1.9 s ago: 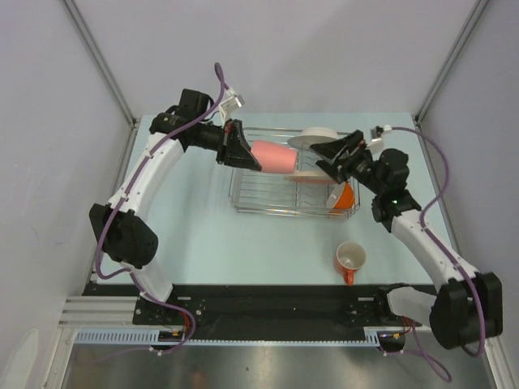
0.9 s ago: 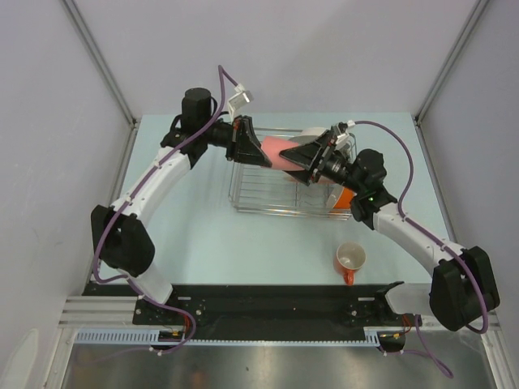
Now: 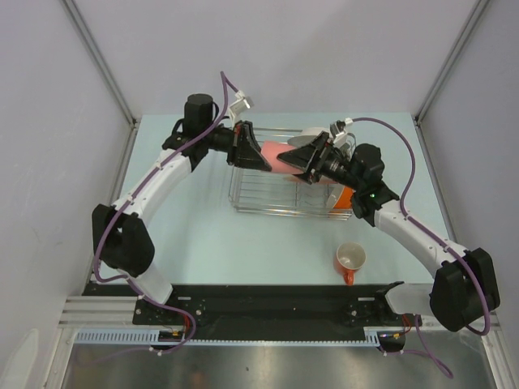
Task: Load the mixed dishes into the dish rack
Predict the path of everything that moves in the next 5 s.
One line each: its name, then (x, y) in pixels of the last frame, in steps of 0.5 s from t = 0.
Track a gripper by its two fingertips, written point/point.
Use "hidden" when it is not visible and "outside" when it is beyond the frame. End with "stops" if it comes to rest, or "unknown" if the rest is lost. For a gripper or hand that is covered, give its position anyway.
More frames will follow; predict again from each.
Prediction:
pink cup: (282, 158) (300, 151) (292, 145) (272, 138) (264, 152) (267, 157) (257, 175) stops
wire dish rack: (295, 173) (295, 173) (295, 173) (295, 173) (295, 174) (294, 180) (299, 194) stops
wide white bowl: (316, 139) (316, 139) hidden hidden (318, 141) (316, 146) (316, 157) (316, 157) (316, 157) (316, 157) hidden
pale pink plate: (317, 177) (317, 177) (317, 177) (317, 177) (316, 178) (316, 184) (321, 197) stops
orange and white bowl: (341, 196) (341, 196) (341, 196) (341, 196) (340, 199) (341, 203) hidden hidden hidden hidden (348, 215)
small green bowl: hidden hidden (336, 159) (336, 159) (336, 160) (336, 164) (338, 174) stops
robot's left gripper: (273, 168)/(272, 169) (254, 160)/(251, 168) (228, 181)/(241, 190) (229, 177)/(239, 183) (233, 191)/(241, 197) (234, 204)/(240, 209) (235, 222)/(240, 228) (231, 201)/(240, 212) (228, 183)/(237, 197) (226, 172)/(237, 187) (256, 175)/(263, 199)
robot's right gripper: (279, 155)/(283, 165) (297, 151)/(305, 160) (288, 142)/(304, 149) (267, 141)/(287, 145) (253, 151)/(273, 152) (260, 156)/(280, 156) (250, 174)/(269, 172) (250, 178)/(269, 175) (248, 183)/(272, 176) (250, 179)/(276, 172) (287, 164)/(318, 161)

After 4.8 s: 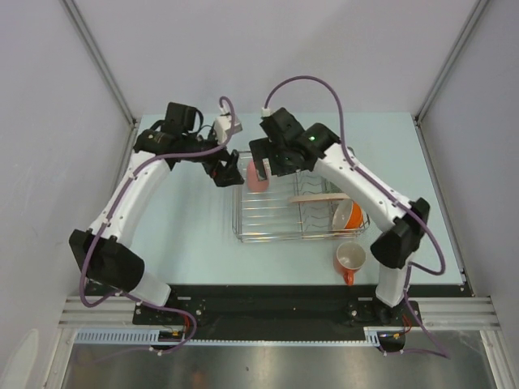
orange mug: (349, 259) (349, 259) (349, 259) (349, 259) hidden hidden hidden (289, 183) (287, 181) (293, 180) (296, 182)
robot's left gripper: (233, 161)/(244, 181) (299, 212)/(298, 242) (337, 233)/(329, 263) (344, 249)/(328, 274) (348, 263)/(334, 282) (340, 270)/(338, 272) (359, 242)/(358, 245) (290, 200)/(290, 203) (294, 186)/(295, 188) (300, 186)/(301, 189) (304, 187)/(305, 189)
robot's right gripper: (262, 176)/(291, 168) (373, 167)/(403, 183) (413, 190)/(439, 213) (413, 192)/(438, 216) (409, 192)/(435, 215) (412, 195)/(438, 218) (407, 190)/(433, 214) (364, 146)/(381, 165) (315, 139)/(322, 153) (315, 145)/(311, 156) (300, 160)/(295, 169)

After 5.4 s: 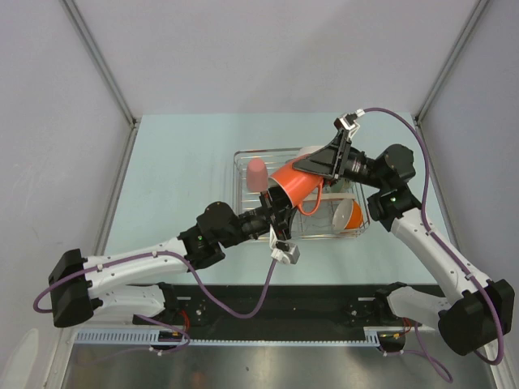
orange mug: (298, 182) (298, 182) (298, 182) (303, 177) (307, 175) (291, 188) (262, 202) (267, 203) (265, 210) (263, 214) (261, 214)
robot's left gripper: (306, 186)/(307, 189) (306, 186)/(306, 189) (304, 186)/(305, 189) (295, 168)/(300, 187) (277, 158)/(285, 185) (201, 114)/(227, 137) (193, 133)/(219, 145) (203, 138)/(228, 147) (203, 143)/(227, 152) (203, 148)/(227, 156) (204, 153)/(228, 160)
robot's right gripper: (293, 164)/(288, 173) (290, 168)/(287, 175) (291, 166)/(288, 176) (296, 159)/(295, 172) (302, 156)/(303, 170) (278, 171)/(289, 179) (246, 194)/(269, 187) (252, 197)/(274, 188) (248, 205)/(269, 193) (248, 209)/(267, 197) (245, 209)/(264, 197)

